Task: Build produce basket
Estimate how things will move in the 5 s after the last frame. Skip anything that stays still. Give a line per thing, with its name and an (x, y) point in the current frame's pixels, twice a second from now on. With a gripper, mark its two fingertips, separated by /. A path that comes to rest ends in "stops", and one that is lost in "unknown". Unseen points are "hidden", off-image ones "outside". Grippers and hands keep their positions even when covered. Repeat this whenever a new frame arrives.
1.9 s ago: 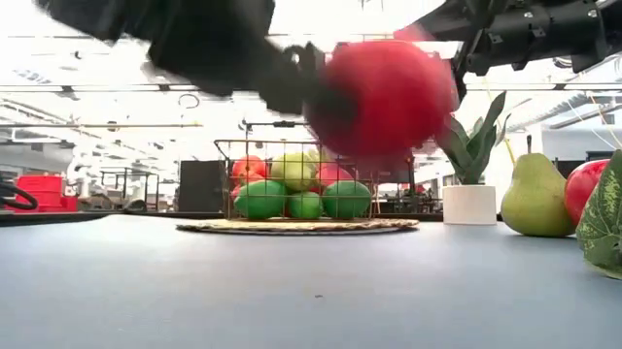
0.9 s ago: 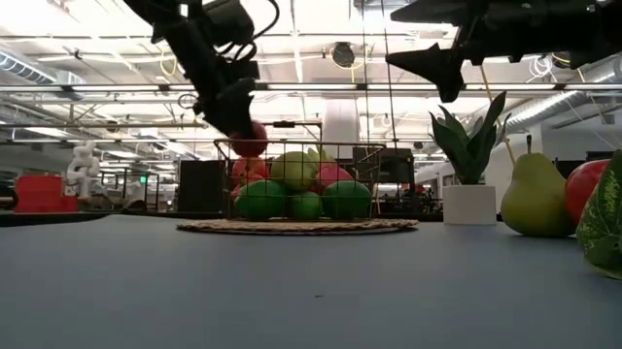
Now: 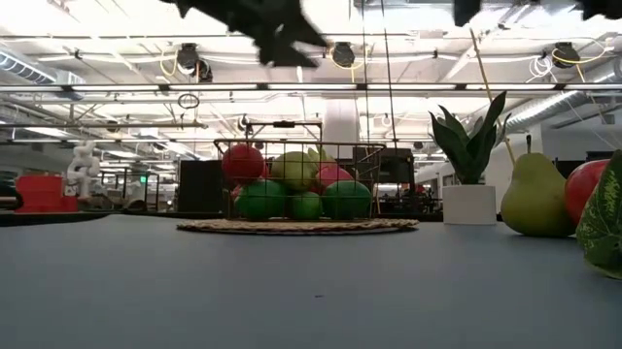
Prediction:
green pear: (538, 196) (538, 196) (538, 196) (538, 196) (538, 196) (538, 196) (440, 117) (348, 76) (295, 163) stops
robot's left gripper: (320, 68)/(332, 50) (448, 81)/(471, 59) (506, 146)/(535, 133) (519, 174)/(549, 166) (533, 149)/(567, 140) (543, 172)/(565, 168) (514, 131)/(531, 130) (345, 45)/(356, 46) (297, 149)/(308, 151) (301, 136)/(324, 137) (424, 32)/outside

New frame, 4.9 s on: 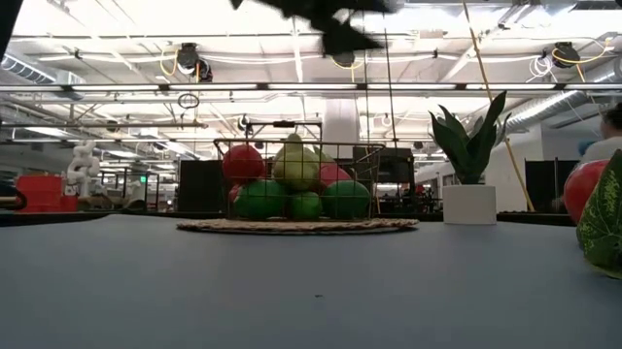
red apple: (601, 198) (601, 198) (606, 198) (611, 198) (616, 198) (592, 164) (551, 133) (445, 111) (391, 114) (371, 133) (352, 153)
robot's left gripper: (388, 48)/(396, 16) (530, 95)/(576, 69) (582, 147)/outside (596, 172)/outside outside (620, 155)/outside (528, 106)/(565, 94) (420, 85)/(444, 86) (357, 77)/(379, 82) (325, 145)/(345, 151) (379, 73)/(406, 67)

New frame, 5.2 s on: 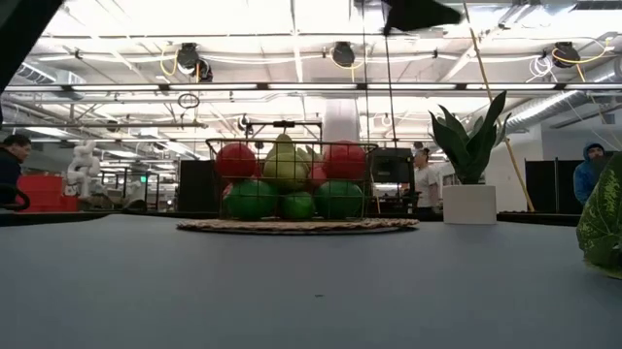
dark grapes with green leaf: (606, 219) (606, 219) (606, 219) (606, 219) (604, 220) (603, 221) (602, 221) (594, 212) (546, 166) (416, 116) (326, 100)
robot's left gripper: (464, 19)/outside outside outside outside outside outside outside outside (589, 141)/(591, 143) (420, 112)/(420, 113) (335, 75)/(336, 75)

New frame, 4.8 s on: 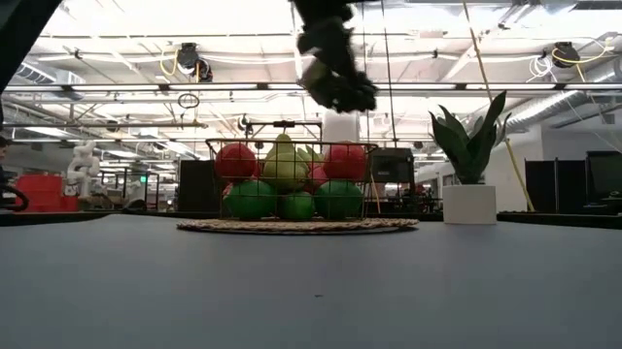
dark grapes with green leaf: (338, 85) (312, 120) (300, 143) stops
robot's left gripper: (359, 82)/(359, 83) (326, 131)/(327, 131) (349, 107)/(353, 109) (462, 32)/(485, 14) outside outside outside outside outside outside outside
robot's right gripper: outside outside outside outside outside/(491, 26) (616, 111)/(597, 125) outside outside outside outside outside

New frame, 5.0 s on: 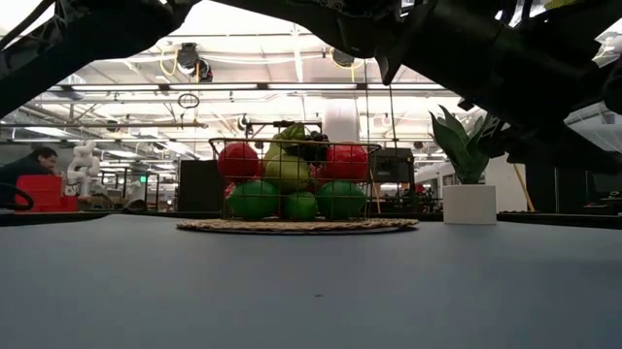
round red fruit: hidden hidden hidden hidden hidden hidden hidden hidden hidden (610, 105) (605, 76)
robot's left gripper: outside outside outside outside outside outside outside outside outside (566, 97)/outside (598, 76)/outside
robot's right gripper: outside outside outside outside outside outside outside outside outside outside/(618, 73) outside/(605, 38)

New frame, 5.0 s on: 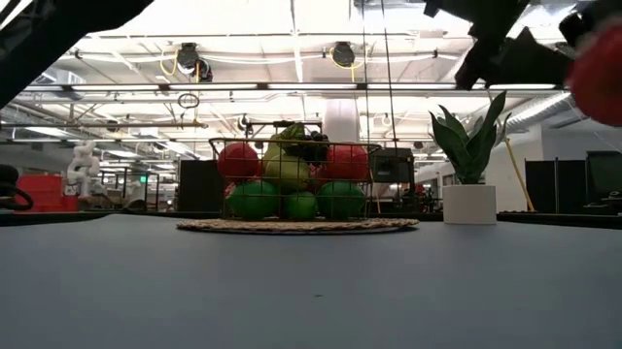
round red fruit: (605, 76) (511, 96) (416, 117) (349, 128) (301, 132) (254, 136) (253, 145) (253, 150) stops
robot's left gripper: (598, 76)/outside (599, 81)/outside (450, 124)/(488, 113) (327, 99)/(344, 111) (270, 95)/(286, 107) (258, 128)/(276, 135) (268, 97)/(287, 98) (228, 65)/(241, 51) (184, 68)/(186, 64) (174, 73)/(174, 72) (169, 94)/(169, 94)
robot's right gripper: outside/(605, 38) outside/(580, 22) outside/(507, 31) (475, 38)/(470, 45) (473, 45)/(468, 48) (464, 47)/(466, 55) (452, 5)/(450, 28) outside outside outside (521, 16)/(521, 16)

